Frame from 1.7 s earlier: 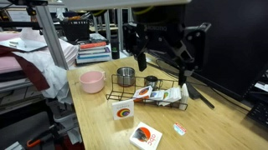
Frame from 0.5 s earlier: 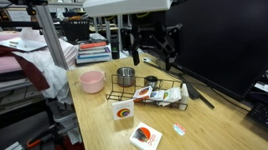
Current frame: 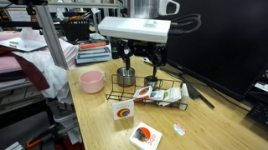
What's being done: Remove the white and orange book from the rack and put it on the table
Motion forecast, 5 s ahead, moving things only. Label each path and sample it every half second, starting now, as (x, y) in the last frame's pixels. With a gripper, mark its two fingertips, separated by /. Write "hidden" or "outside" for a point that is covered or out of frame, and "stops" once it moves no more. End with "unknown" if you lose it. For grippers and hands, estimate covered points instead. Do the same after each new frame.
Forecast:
gripper: (154, 74)/(130, 69) (155, 78)/(135, 74) (156, 78)/(136, 73) (154, 80)/(135, 76) (155, 89)/(137, 83) (155, 91)/(139, 86) (156, 93)/(140, 88) (155, 94)/(140, 89) (153, 95)/(138, 90) (151, 96)/(138, 91) (146, 96)/(140, 94)

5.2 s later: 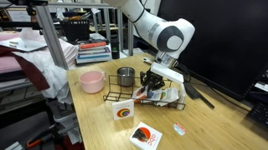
white and orange book: (140, 94) (144, 90) (148, 87) (158, 89) (172, 100) (177, 106) (177, 103) (176, 105) (177, 116) (182, 124) (183, 126)
black wire rack: (144, 93) (145, 94) (145, 94) (145, 94) (150, 96) (157, 99) stops
white book with blue circle: (152, 96) (153, 96) (153, 96) (153, 96) (157, 99) (164, 103) stops
white book with green circle: (164, 96) (165, 96) (165, 96) (165, 96) (171, 99) (179, 103) stops
plain white book: (181, 97) (182, 96) (183, 96) (183, 96) (189, 99) (197, 103) (198, 102) (198, 102) (198, 102) (198, 102) hidden
gripper: (146, 94)/(142, 92) (148, 86)/(146, 85) (150, 82)/(147, 81) (160, 79)/(157, 79) (176, 95)/(173, 94) (182, 100)/(179, 99) (178, 96)/(175, 95) (180, 96)/(176, 95) (179, 110)/(176, 107) (184, 119)/(181, 117) (186, 120)/(183, 117)

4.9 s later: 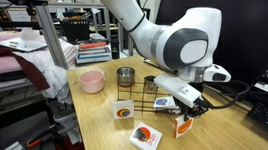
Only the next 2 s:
gripper: (186, 120)/(183, 117) (186, 120)/(184, 117) (187, 124)/(181, 118) (193, 128)/(177, 115) (198, 125)/(179, 110)

